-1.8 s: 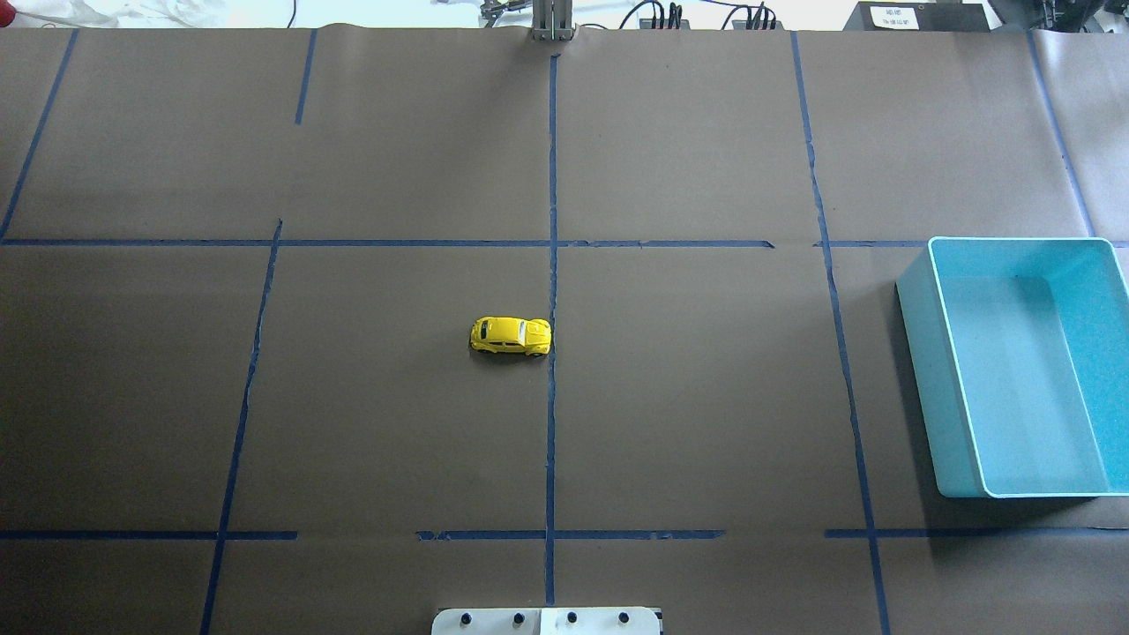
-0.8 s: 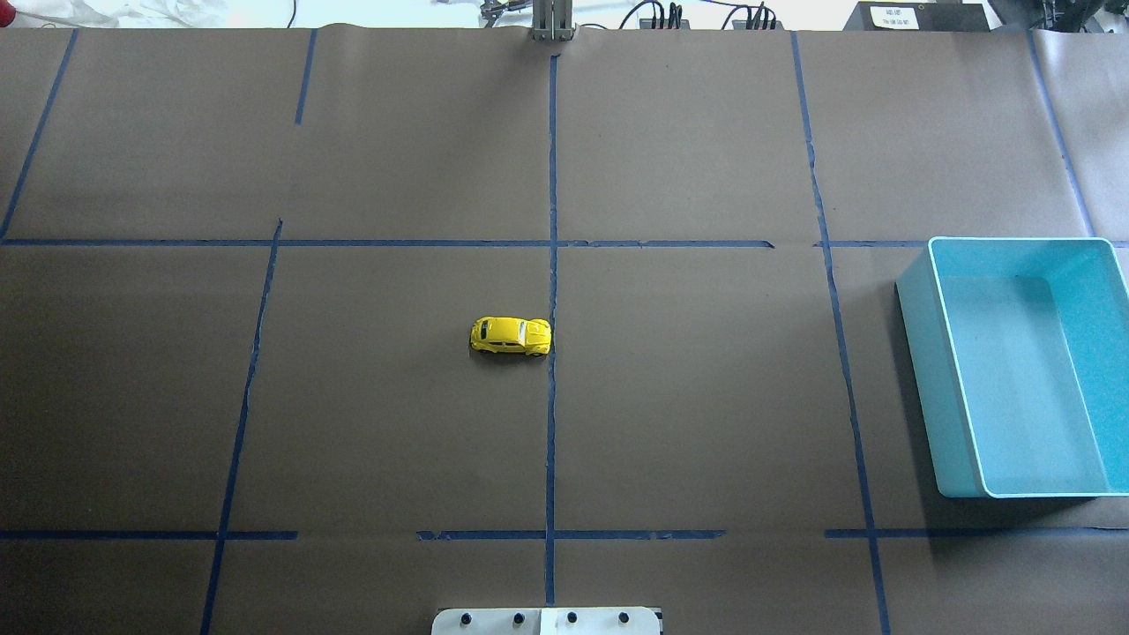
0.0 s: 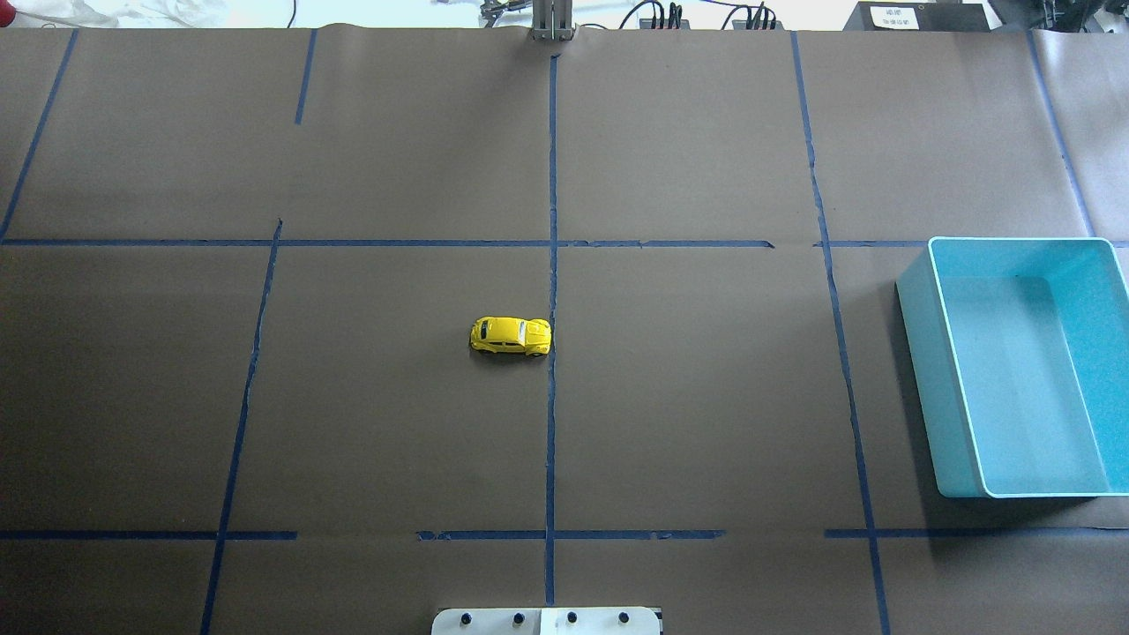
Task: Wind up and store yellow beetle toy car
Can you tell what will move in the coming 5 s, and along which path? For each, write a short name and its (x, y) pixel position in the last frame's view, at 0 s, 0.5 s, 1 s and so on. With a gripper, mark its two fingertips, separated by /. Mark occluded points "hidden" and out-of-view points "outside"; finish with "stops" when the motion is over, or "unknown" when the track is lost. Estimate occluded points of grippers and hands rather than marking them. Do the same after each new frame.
robot's left gripper: outside outside outside (50, 174)/(101, 222) (260, 219)/(273, 280) (355, 240)/(351, 304) (440, 256)/(434, 317) (482, 281)/(478, 341) (491, 292)/(487, 353) (502, 292)/(498, 352) (508, 301)/(503, 361)

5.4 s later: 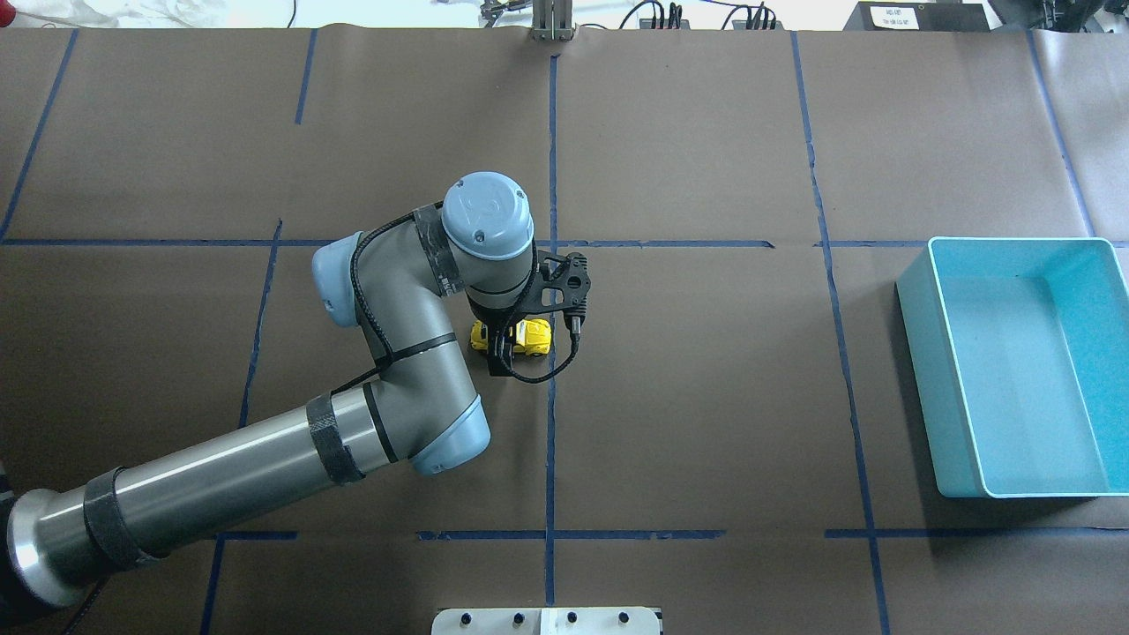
yellow beetle toy car: (512, 335) (512, 335) (512, 335) (506, 329) (500, 321) (503, 316) (508, 316) (514, 316) (518, 316) (510, 318) (493, 320)
robot's left gripper: (509, 305)/(504, 364) (513, 304)/(509, 363) (515, 312)/(511, 358) (512, 318)/(510, 347) (503, 304)/(500, 334) (508, 301)/(505, 331) (514, 302)/(510, 332) (523, 301)/(519, 330) (523, 302)/(520, 331) (515, 304)/(513, 333) (500, 306)/(497, 335)

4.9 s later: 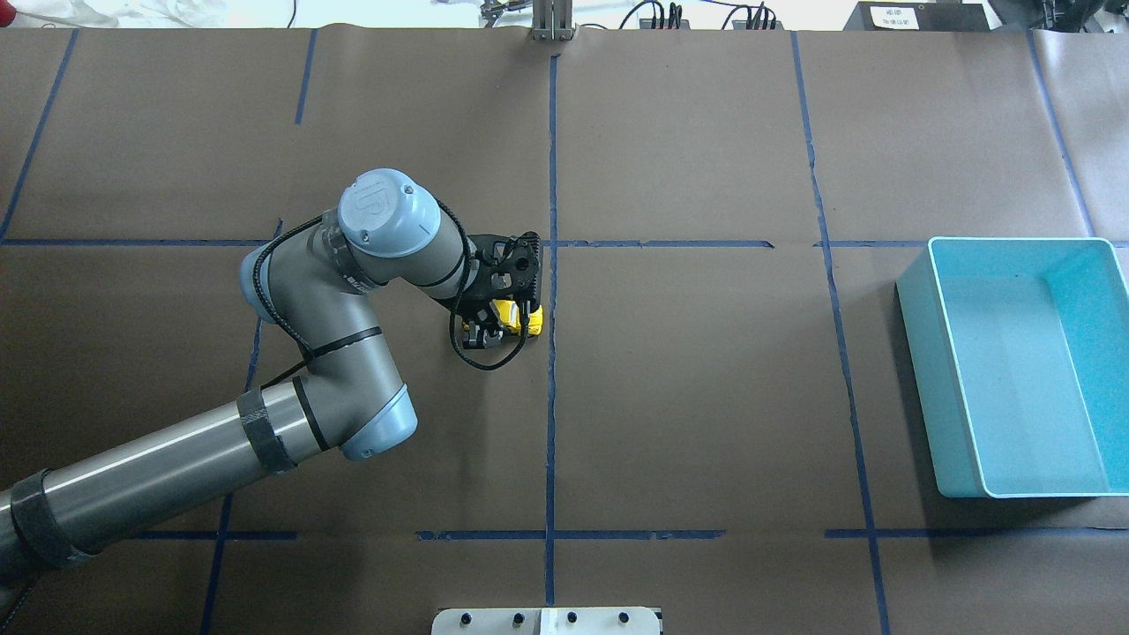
yellow beetle toy car: (501, 319) (471, 323) (456, 326) (544, 329) (683, 333) (784, 335) (798, 335) (812, 335) stops
robot's left gripper: (507, 305)/(504, 334) (475, 310)/(472, 339) (447, 307)/(442, 343) (436, 292)/(429, 353) (426, 277)/(420, 339) (356, 257)/(355, 321) (204, 208)/(222, 270) (8, 136)/(67, 182) outside outside outside
robot's right gripper: outside outside outside outside outside outside outside outside outside (993, 266)/(1036, 230) (916, 296)/(932, 237)

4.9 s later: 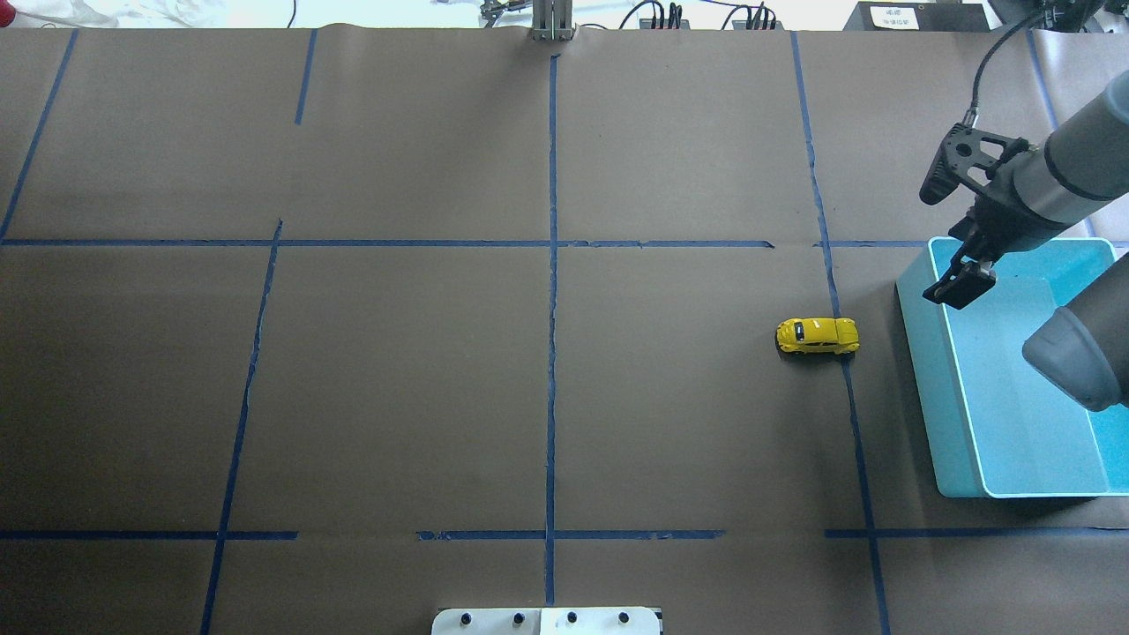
yellow beetle toy car: (817, 335) (817, 335) (817, 335) (817, 335) (817, 335) (817, 335) (817, 335) (818, 332) (839, 313) (897, 296) (956, 321)
robot's right gripper: (929, 297)/(953, 243) (882, 275)/(883, 209) (855, 303)/(852, 241) (821, 320)/(815, 262) (811, 341)/(803, 283) (822, 352)/(812, 294) (815, 362)/(804, 304) (809, 359)/(801, 318) (821, 329)/(817, 299) (935, 319)/(930, 285) (1041, 364)/(1029, 330)

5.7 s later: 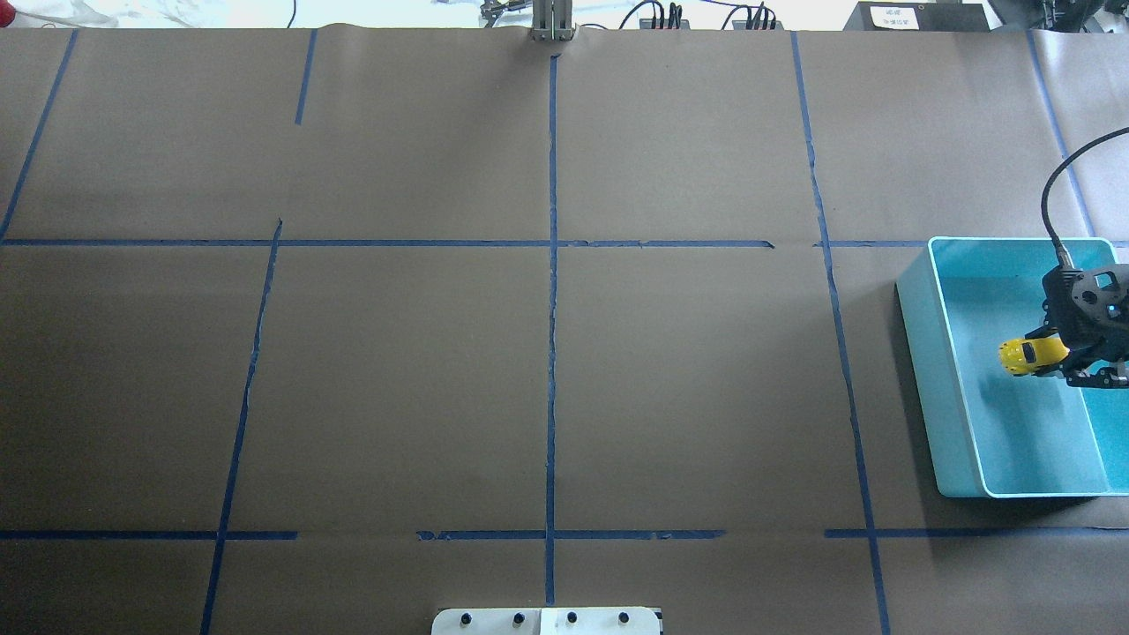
yellow beetle toy car: (1039, 356) (1029, 367) (1019, 377) (1013, 385) stops
robot's right gripper: (1026, 377)/(1016, 347) (1014, 389)/(1003, 358) (1020, 398)/(1000, 343) (1082, 385)/(1065, 317) outside outside outside outside outside outside outside

